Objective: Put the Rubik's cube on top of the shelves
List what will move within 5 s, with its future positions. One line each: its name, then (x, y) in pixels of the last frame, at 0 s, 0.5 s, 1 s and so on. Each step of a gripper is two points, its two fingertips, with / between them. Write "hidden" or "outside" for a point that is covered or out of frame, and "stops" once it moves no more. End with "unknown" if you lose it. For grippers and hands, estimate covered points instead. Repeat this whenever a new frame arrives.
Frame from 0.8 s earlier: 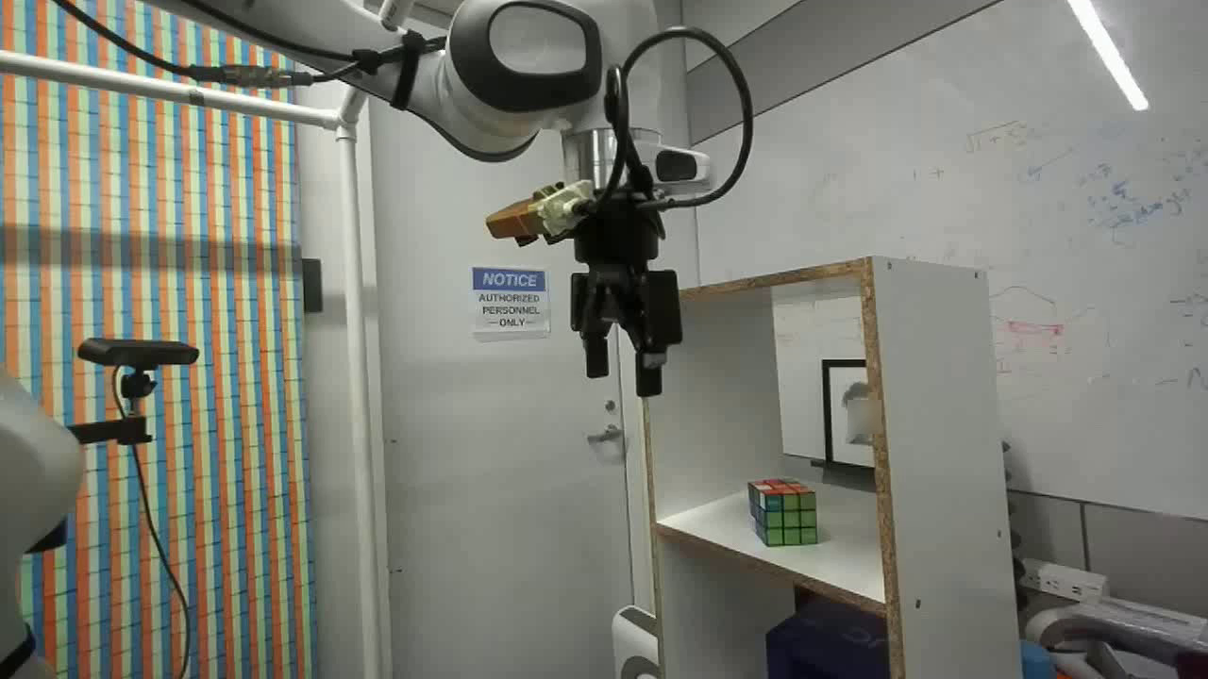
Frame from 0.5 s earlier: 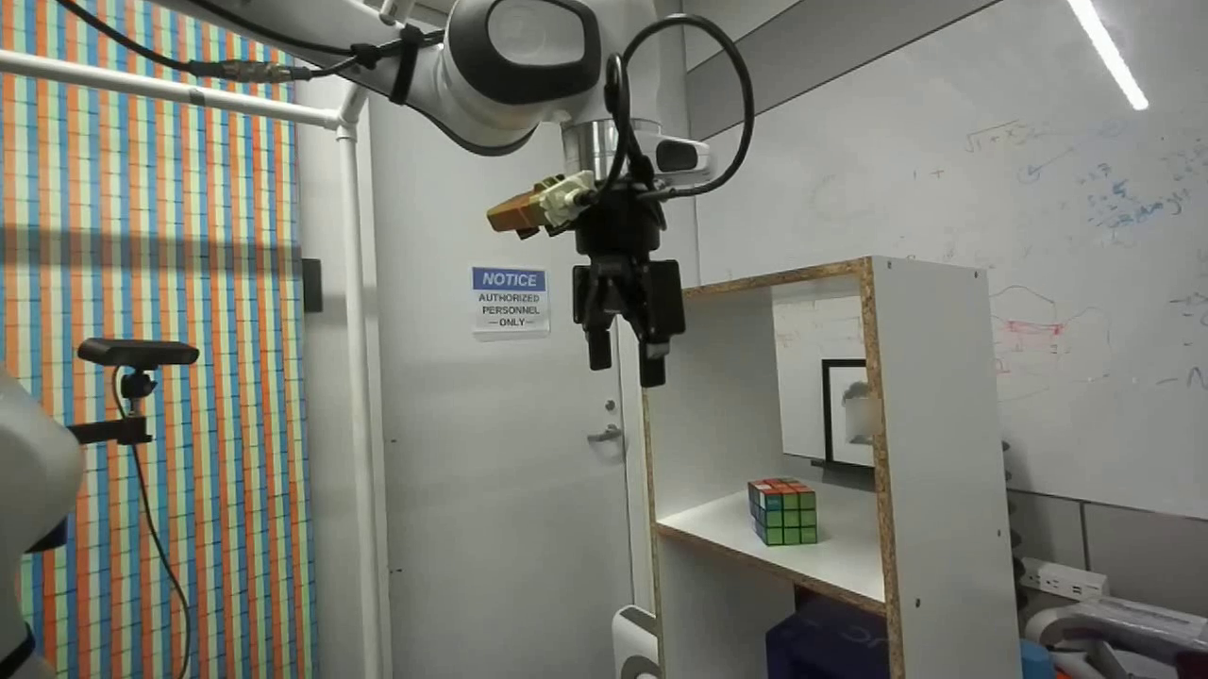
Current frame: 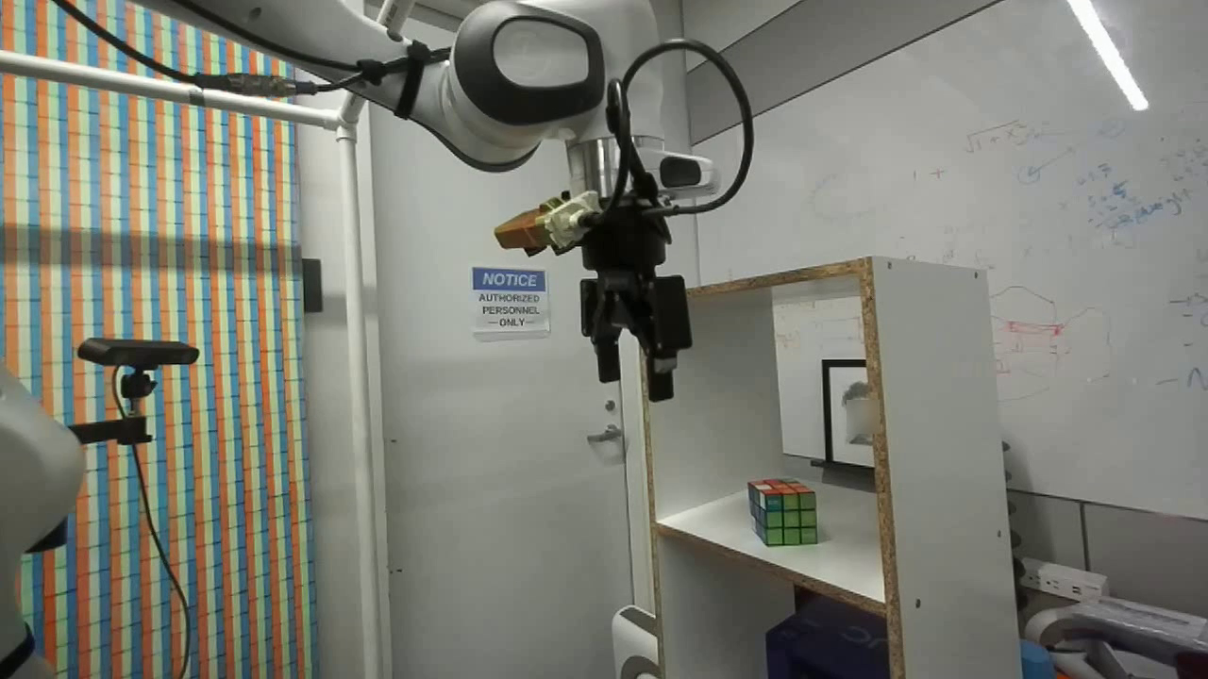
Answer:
Rubik's cube: (783, 511) (783, 511) (783, 511) (783, 506) (777, 510) (758, 432) (738, 340) (720, 255) (733, 256) (746, 257) (755, 258)
gripper: (660, 398)/(612, 383) (724, 488)/(678, 462) (772, 520)/(726, 489) (784, 505)/(746, 481) (781, 511)/(750, 489) (729, 478)/(700, 457) (673, 359)/(644, 353) (731, 237)/(696, 244) (775, 197)/(738, 206) (787, 234)/(744, 233) (763, 190)/(712, 194)

